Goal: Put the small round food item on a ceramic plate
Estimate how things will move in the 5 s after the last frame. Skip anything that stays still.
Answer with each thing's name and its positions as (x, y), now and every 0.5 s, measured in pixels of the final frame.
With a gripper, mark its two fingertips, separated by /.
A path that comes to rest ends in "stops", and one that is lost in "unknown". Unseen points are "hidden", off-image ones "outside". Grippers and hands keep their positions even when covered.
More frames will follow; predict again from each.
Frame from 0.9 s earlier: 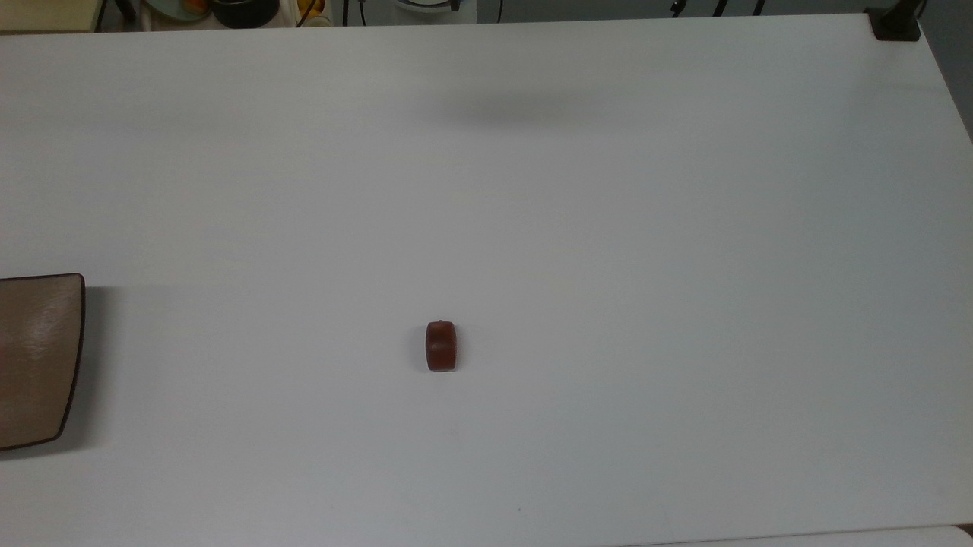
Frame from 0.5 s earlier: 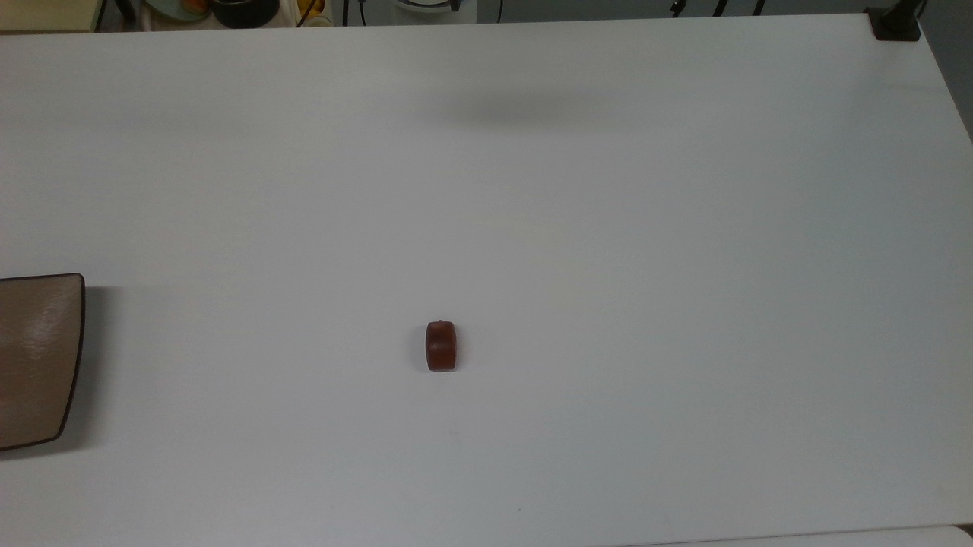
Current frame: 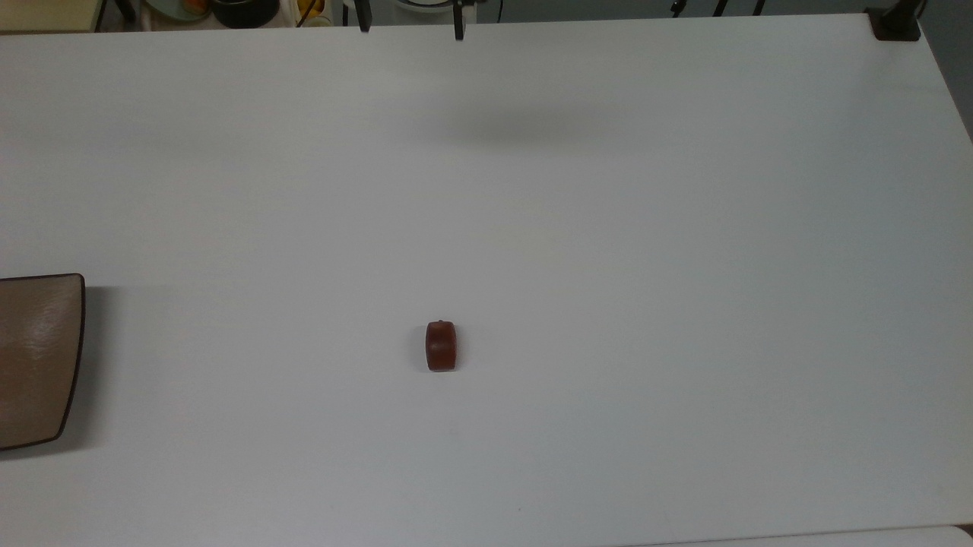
small round reddish-brown food item: (441, 345) (441, 345) (441, 345) (441, 345) (441, 345) (441, 345) (441, 345) (446, 346) (444, 346) (399, 280) (309, 197)
gripper: (370, 29)/(456, 37) (374, 88)/(460, 95) (387, 183)/(474, 194) (402, 274)/(485, 285) (402, 323)/(478, 334) (410, 349)/(480, 359) (413, 350)/(481, 358) (429, 355)/(465, 359) (438, 356)/(449, 357) (397, 305)/(407, 306) (305, 190)/(315, 188)

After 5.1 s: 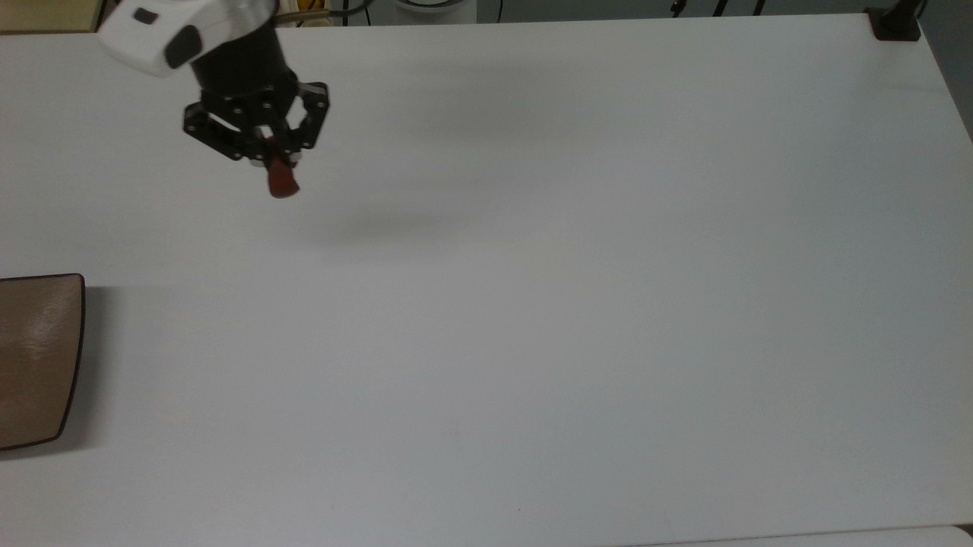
small round reddish-brown food item: (280, 173) (191, 181) (81, 256) (25, 302) (10, 323) (31, 329) (8, 363) hidden hidden hidden hidden
gripper: (282, 181)/(293, 179) (190, 189)/(201, 187) (80, 266)/(92, 266) (21, 309)/(32, 309) (8, 329)/(18, 330) outside/(41, 338) outside/(52, 334) outside/(48, 330) outside/(84, 180) outside outside

